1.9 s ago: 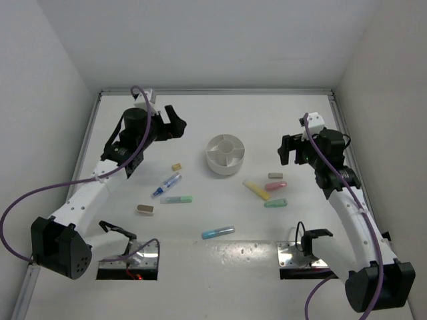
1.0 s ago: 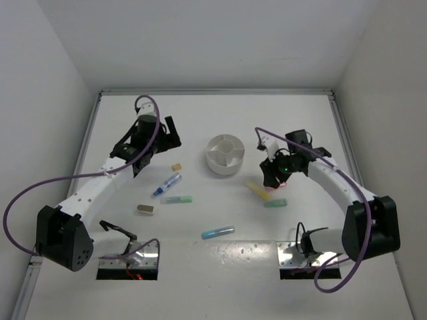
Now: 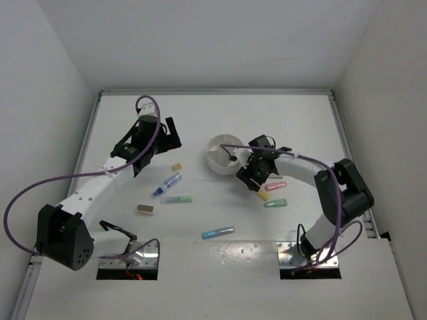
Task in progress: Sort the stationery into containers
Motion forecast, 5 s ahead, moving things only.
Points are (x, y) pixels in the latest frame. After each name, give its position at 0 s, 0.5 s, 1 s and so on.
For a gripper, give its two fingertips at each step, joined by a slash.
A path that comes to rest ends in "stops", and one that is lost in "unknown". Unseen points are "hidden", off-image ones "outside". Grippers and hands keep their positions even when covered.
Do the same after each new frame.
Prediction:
yellow highlighter: (257, 190) (259, 191) (253, 171) (239, 143) (232, 139) (233, 144) (234, 146) (236, 152) (237, 157) (238, 158) hidden
robot's left gripper: (156, 144)/(178, 138) (156, 144)/(178, 138) (156, 144)/(178, 139) (156, 144)/(178, 139) (156, 144)/(179, 140) (156, 144)/(179, 140) (157, 145)/(179, 140) (157, 145)/(179, 140) (157, 144)/(179, 140) (169, 143)/(169, 143) (157, 144)/(177, 140)
robot's right gripper: (250, 188)/(257, 176) (252, 189)/(254, 185) (247, 179)/(248, 175) (236, 137)/(240, 135) (231, 141)/(233, 140) (229, 141)/(232, 139) (232, 144)/(235, 142) (236, 148)/(238, 146) (235, 150)/(243, 144) (231, 126)/(233, 122) (230, 221)/(224, 202)

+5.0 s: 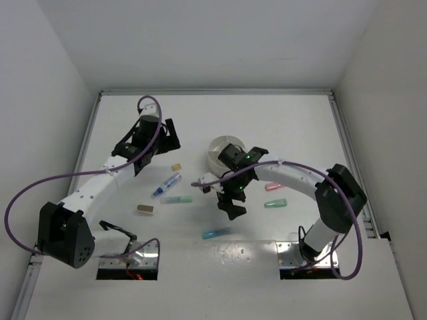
blue highlighter: (218, 233) (218, 233) (218, 233) (218, 232) (216, 230) hidden (242, 143) (239, 143) (237, 145) (237, 148) (237, 152)
robot's right gripper: (230, 219)/(225, 200) (226, 237)/(218, 220) (219, 235)/(215, 227) (219, 235)/(216, 227) (216, 228)/(214, 224) (223, 154)/(226, 151) (240, 146)/(244, 145) (234, 140)/(238, 139) (235, 145)/(238, 144) (235, 146)/(238, 145) (233, 149)/(241, 146)

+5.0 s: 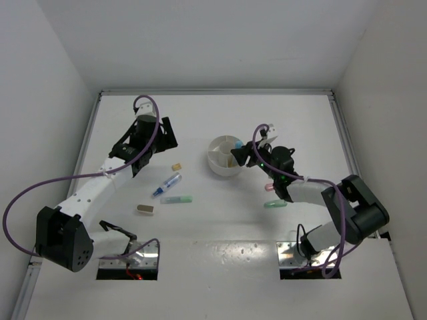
green highlighter: (176, 199) (176, 199) (176, 199) (176, 199) (176, 199) (178, 201) (185, 204) (215, 168) (243, 149) (235, 145) (238, 143)
robot's left gripper: (154, 142)/(174, 138) (154, 142)/(174, 138) (142, 140)/(162, 132) (95, 149)/(114, 128) (86, 155)/(102, 131) (85, 155)/(102, 131) (86, 155)/(102, 131) (89, 153)/(106, 131) (98, 150)/(117, 130) (100, 149)/(119, 129) (102, 148)/(122, 129)
robot's right gripper: (232, 149)/(241, 146) (234, 142)/(247, 134) (198, 160)/(201, 147) (187, 209)/(186, 193) (176, 209)/(176, 193) (172, 207)/(172, 192) (180, 210)/(180, 206) (207, 161)/(209, 156) (240, 144)/(244, 143) (234, 140)/(237, 140) (237, 137)/(240, 136)

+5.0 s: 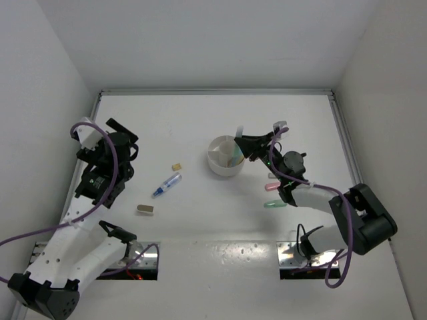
green highlighter: (238, 143) (236, 149) (233, 152) stops
robot's left gripper: (102, 148)/(122, 129) (104, 148)/(123, 129) (104, 148)/(124, 130) (104, 148)/(124, 129) (141, 144)/(141, 144) (164, 171)/(182, 165) (156, 169)/(178, 165) (157, 194)/(176, 181) (171, 204)/(181, 182) (160, 198)/(167, 176) (163, 192)/(168, 172)
robot's right gripper: (237, 137)/(240, 136) (234, 143)/(238, 141) (231, 150)/(235, 148) (224, 153)/(238, 144) (227, 124)/(229, 123) (237, 128)/(240, 126) (241, 132)/(242, 131) stops

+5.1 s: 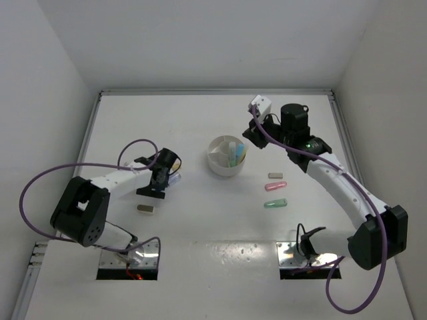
clear bottle with blue cap: (167, 185) (165, 180) (168, 170) (196, 126) (226, 125) (230, 127) (229, 132) (228, 138) (227, 144) (227, 146) (226, 148)
robot's left gripper: (161, 192)/(165, 172) (161, 184)/(163, 175) (159, 175)/(161, 168) (192, 113)/(199, 111) (228, 123)/(234, 126) (230, 122)/(237, 125) (227, 126)/(234, 129) (228, 130)/(235, 132) (225, 130)/(235, 134) (218, 122)/(218, 122) (166, 160)/(177, 146)
robot's right gripper: (243, 133)/(244, 132) (245, 133)/(246, 131) (246, 132)/(247, 131) (249, 133)/(249, 132) (258, 129)/(259, 129) (261, 128)/(262, 128) (262, 128)/(262, 128) (263, 128)/(263, 127) (263, 128)/(264, 128) (264, 128)/(264, 128) (256, 140)/(259, 137)

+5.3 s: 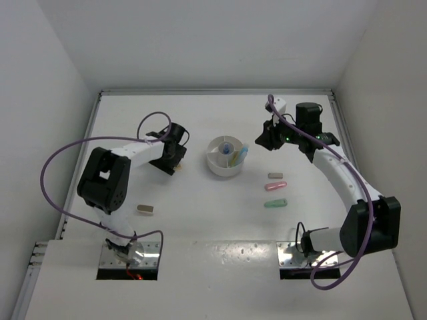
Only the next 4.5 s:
small tan eraser: (176, 167) (176, 167) (176, 168) (176, 168) (177, 168) (177, 167) (189, 140) (208, 131) (215, 137) (215, 142)
robot's left gripper: (173, 171)/(181, 158) (178, 172)/(182, 161) (175, 171)/(178, 161) (170, 172)/(172, 165) (172, 173)/(175, 164) (177, 169)/(177, 169) (184, 139)/(186, 137) (214, 126)/(217, 126) (215, 133)/(217, 133) (214, 140)/(218, 140)

